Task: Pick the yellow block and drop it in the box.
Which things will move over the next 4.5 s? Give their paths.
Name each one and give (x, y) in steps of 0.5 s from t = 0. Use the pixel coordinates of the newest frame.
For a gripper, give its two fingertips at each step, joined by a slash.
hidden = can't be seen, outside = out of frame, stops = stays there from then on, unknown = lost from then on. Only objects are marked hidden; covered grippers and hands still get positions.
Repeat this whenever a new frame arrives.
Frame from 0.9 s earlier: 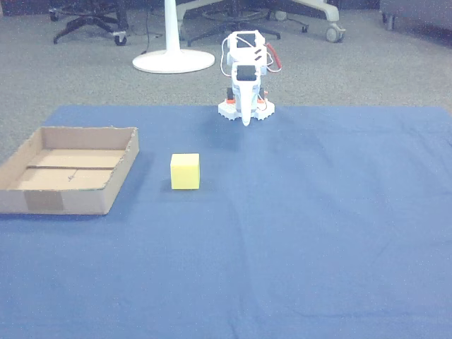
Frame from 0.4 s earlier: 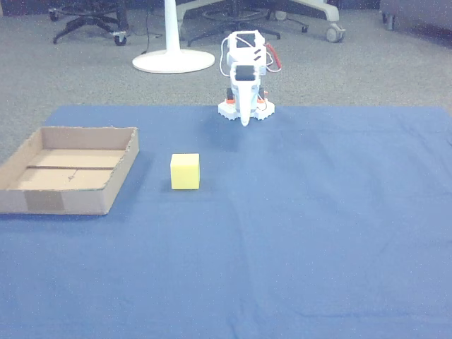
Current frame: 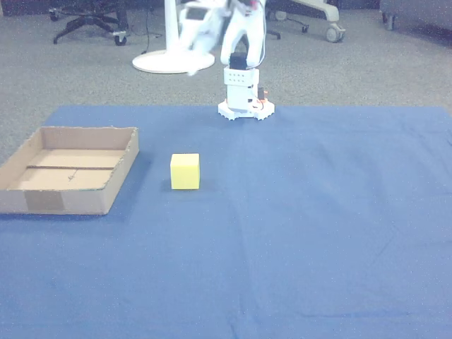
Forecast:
yellow block: (185, 172) (185, 172) (185, 169) (133, 69) (88, 134) (67, 162) stops
white robot gripper: (172, 64)/(191, 73) (172, 135)/(177, 136) (186, 176)/(189, 164) (130, 68)/(141, 62) (83, 126)/(100, 125) (108, 66)/(119, 71) (203, 77)/(205, 79) (247, 123)/(247, 119) stops

